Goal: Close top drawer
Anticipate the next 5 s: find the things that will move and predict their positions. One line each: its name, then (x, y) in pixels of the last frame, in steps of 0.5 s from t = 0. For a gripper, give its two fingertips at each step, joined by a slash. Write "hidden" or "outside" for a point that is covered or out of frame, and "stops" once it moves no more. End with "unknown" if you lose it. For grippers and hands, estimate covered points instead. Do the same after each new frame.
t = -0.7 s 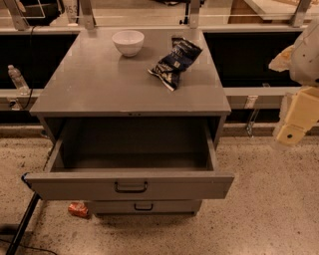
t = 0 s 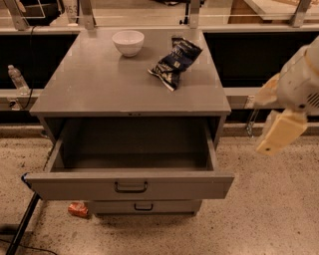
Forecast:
gray top drawer: (132, 159) (132, 159) (132, 159) (132, 159) (132, 159) (132, 159) (132, 159) (132, 159) (132, 157) (133, 152) (133, 147)
robot gripper with yellow fingers: (251, 102)/(259, 149) (242, 129)/(247, 161) (233, 157)/(236, 172) (223, 178)/(224, 182) (208, 185)/(209, 189) (193, 191)/(194, 195) (184, 192)/(185, 196) (177, 191)/(178, 195) (173, 188)/(174, 192) (170, 182)/(171, 185) (167, 174)/(168, 177)

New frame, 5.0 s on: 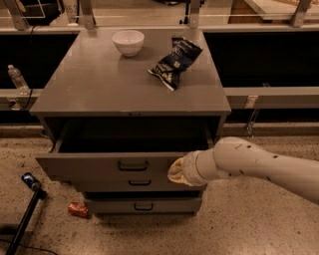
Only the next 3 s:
gray top drawer: (133, 147) (133, 144) (134, 140) (134, 137) stops
robot gripper with yellow fingers: (167, 174)/(168, 177) (169, 168)/(170, 172) (170, 163)/(171, 167) (174, 159)/(175, 163) (179, 156)/(180, 160) (185, 157)/(186, 160) (190, 157)/(191, 160)

